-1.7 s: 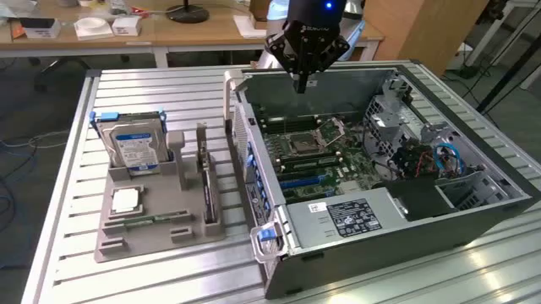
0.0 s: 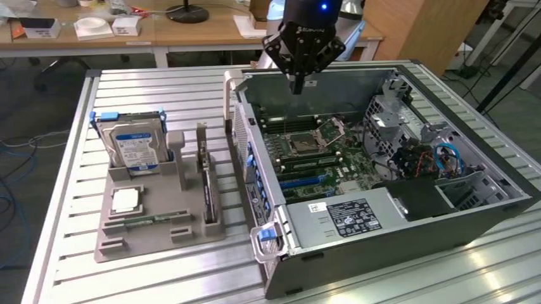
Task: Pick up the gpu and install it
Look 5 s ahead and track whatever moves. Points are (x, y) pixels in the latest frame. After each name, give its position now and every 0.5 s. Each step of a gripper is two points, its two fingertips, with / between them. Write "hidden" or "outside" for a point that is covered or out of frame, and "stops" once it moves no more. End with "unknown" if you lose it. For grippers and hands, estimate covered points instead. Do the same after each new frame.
gripper: (294, 93)/(294, 93) (290, 94)/(289, 94) (285, 94)/(284, 94) (281, 95)/(280, 95) (278, 95)/(277, 95) (275, 96)/(275, 96) (272, 96)/(272, 96) (267, 97)/(267, 97) (263, 99)/(263, 99) (259, 101)/(259, 101) (251, 102)/(251, 102)

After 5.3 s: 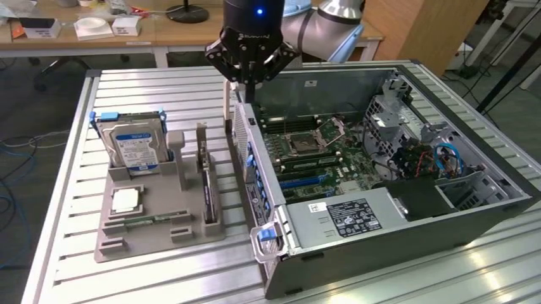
gripper: (248, 102)/(248, 102) (243, 104)/(243, 104) (237, 105)/(236, 105) (229, 107)/(228, 107) (225, 108)/(224, 108) (216, 109)/(216, 109) (209, 111)/(209, 111) (204, 112)/(204, 112) (193, 113)/(192, 113) (193, 113)/(192, 113) (197, 113)/(188, 114)

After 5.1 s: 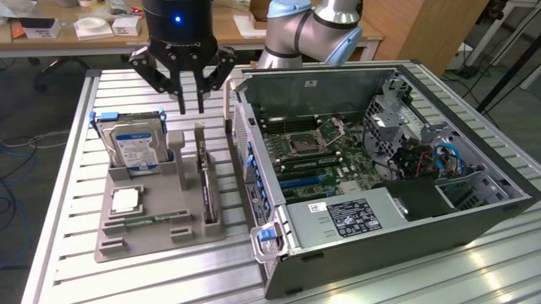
gripper: (199, 113)/(185, 114) (205, 112)/(180, 114) (207, 112)/(178, 113) (207, 112)/(178, 113) (207, 112)/(178, 113) (207, 112)/(178, 113) (208, 115)/(179, 117) (210, 120)/(182, 121) (212, 124)/(184, 126) (214, 130)/(186, 131) (216, 135)/(189, 137)

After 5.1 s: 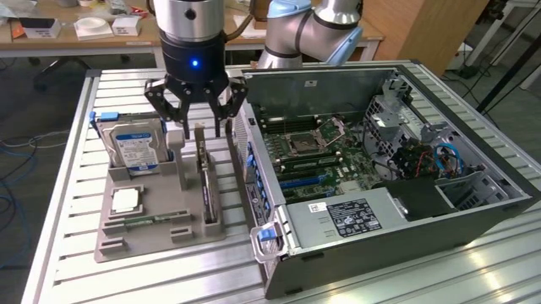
gripper: (216, 136)/(189, 138) (217, 144)/(190, 146) (218, 152)/(192, 154) (219, 157)/(192, 160) (219, 162)/(193, 164) (219, 166)/(193, 168) (219, 169)/(193, 172) (219, 172)/(193, 175) (218, 176)/(193, 178) (218, 180)/(193, 182) (218, 183)/(194, 186)

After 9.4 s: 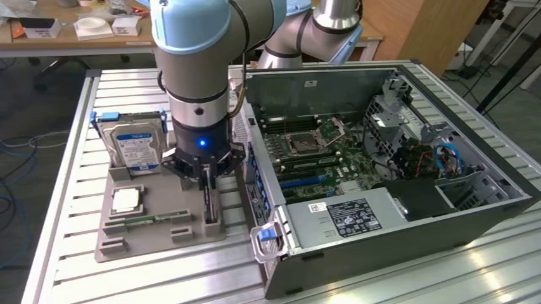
slim graphics card: (206, 177) (206, 177) (206, 176) (206, 172) (205, 168) (205, 164) (205, 160) (205, 155) (204, 149) (204, 141) (203, 133)
gripper: (213, 188)/(204, 189) (213, 188)/(204, 189) (213, 187)/(204, 188) (212, 182)/(203, 183) (212, 177)/(202, 178) (212, 172)/(202, 173) (211, 167)/(201, 168) (211, 162)/(201, 163) (210, 156)/(200, 157) (210, 148)/(199, 149) (209, 139)/(198, 140)

